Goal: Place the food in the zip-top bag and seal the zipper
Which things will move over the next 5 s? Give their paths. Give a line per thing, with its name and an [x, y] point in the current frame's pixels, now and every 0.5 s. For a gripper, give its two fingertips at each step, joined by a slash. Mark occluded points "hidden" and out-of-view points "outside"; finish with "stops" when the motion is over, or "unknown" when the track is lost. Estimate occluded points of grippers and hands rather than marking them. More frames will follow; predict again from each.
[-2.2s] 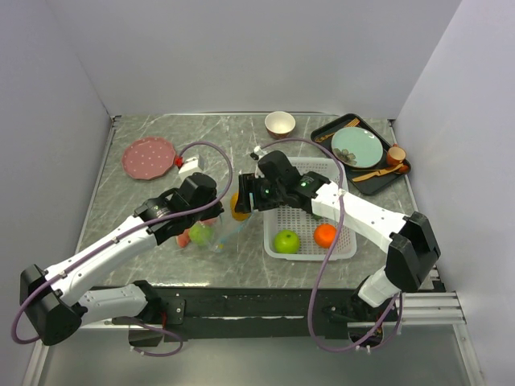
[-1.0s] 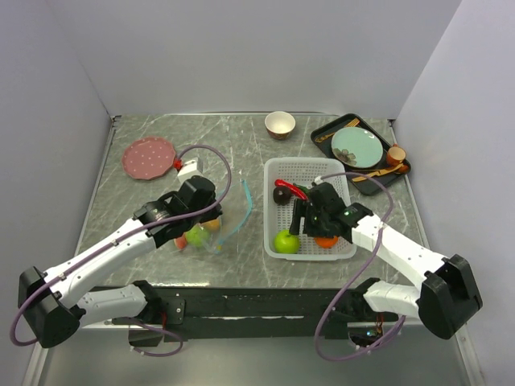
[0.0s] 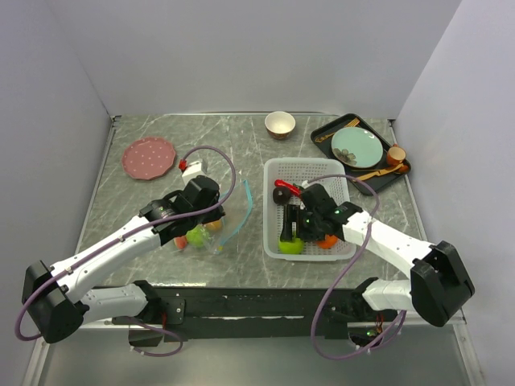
green apple: [291, 244] [292, 238] [292, 230] [292, 224] [291, 224] [290, 224] [290, 222] [289, 218] [287, 209] [263, 201] [244, 209]
robot's right gripper: [282, 239]/[303, 239] [284, 223]/[304, 224] [283, 218]/[303, 219] [281, 215]/[305, 217] [283, 219]/[305, 220] [282, 219]/[303, 221] [282, 218]/[302, 219] [284, 214]/[303, 215] [283, 206]/[301, 208] [256, 198]/[274, 199] [240, 208]/[258, 208]

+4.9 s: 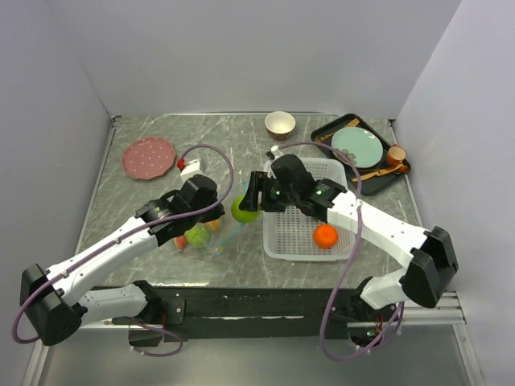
green apple: [245, 209] [240, 207] [225, 218] stops
orange: [325, 236] [325, 236] [325, 236] [325, 236] [324, 236] [310, 227] [295, 221] [294, 224] [294, 223] [292, 217] [288, 208]
robot's right gripper: [241, 206]/[258, 207] [233, 197]/[254, 197] [275, 187]/[301, 189] [309, 222]/[336, 228] [312, 233]/[339, 240] [301, 227]/[320, 231] [288, 222]/[308, 224] [287, 222]/[309, 224] [286, 221]/[306, 223] [286, 215]/[305, 217] [283, 206]/[302, 210]

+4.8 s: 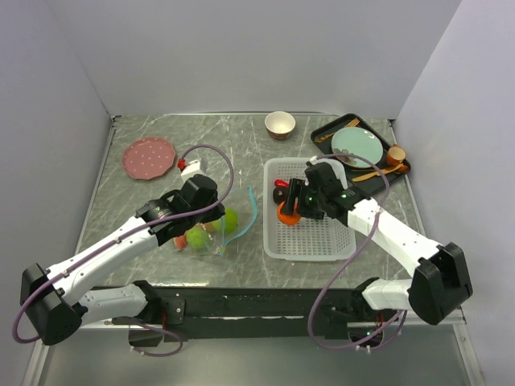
orange: [289, 213] [288, 201] [273, 202] [249, 211] [228, 220] [212, 234] [207, 238] stops
robot's left gripper: [222, 207]/[222, 207] [222, 207]/[222, 207] [223, 208]/[223, 208] [223, 208]/[223, 208] [216, 199]/[216, 199] [208, 199]/[208, 199] [207, 202]/[207, 202] [211, 202]/[211, 202] stops
robot's right gripper: [283, 211]/[301, 214] [286, 199]/[305, 202] [266, 203]/[283, 204] [242, 214]/[260, 213] [219, 219]/[236, 217] [215, 219]/[235, 216] [273, 188]/[299, 192] [302, 211]/[322, 215] [311, 212]/[324, 215] [310, 210]/[317, 211] [309, 218]/[318, 220]

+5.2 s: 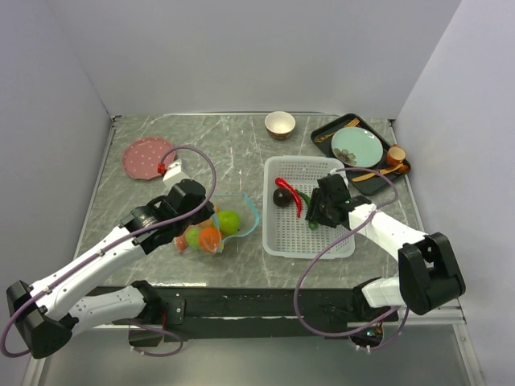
green chili pepper: [310, 207] [311, 207] [316, 196] [298, 184] [268, 198] [255, 217] [240, 216] [225, 215] hidden [207, 218] [207, 218]
robot's right gripper: [307, 218]/[321, 221] [312, 223]/[319, 225] [315, 215]/[324, 217] [299, 205]/[307, 207] [280, 218]/[287, 216] [272, 236]/[278, 233] [254, 231]/[261, 228] [237, 225]/[245, 223] [236, 217]/[255, 212] [289, 202]/[309, 205] [282, 198]/[302, 201]

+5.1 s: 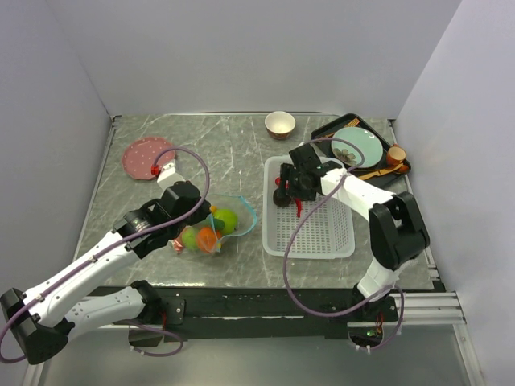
dark purple plum: [282, 197] [282, 197] [285, 201] [292, 211] [292, 211] [291, 211] [288, 206] [278, 204] [255, 210] [234, 216] [224, 213]
robot's right gripper: [280, 196]/[300, 199] [278, 195]/[293, 197] [284, 203]/[296, 204] [287, 212]/[309, 214] [285, 207]/[305, 209] [286, 209]/[301, 210] [284, 202]/[298, 205] [277, 203]/[289, 207] [254, 209]/[264, 210] [228, 221]/[239, 219] [222, 215]/[235, 214]

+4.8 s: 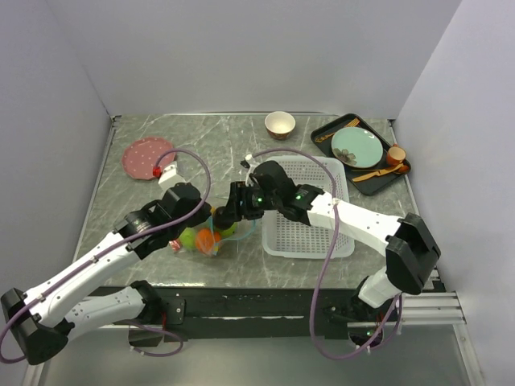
dark purple plum: [224, 218] [224, 204] [212, 207] hidden hidden hidden hidden hidden hidden hidden hidden
robot's right gripper: [221, 218]/[233, 216] [222, 204]/[235, 204] [203, 210]/[221, 209] [212, 204]/[235, 200] [291, 189]/[313, 195] [298, 212]/[310, 214] [300, 206]/[308, 207] [301, 205]/[304, 206] [304, 204]/[307, 205] [307, 205]/[310, 205] [292, 210]/[294, 210]

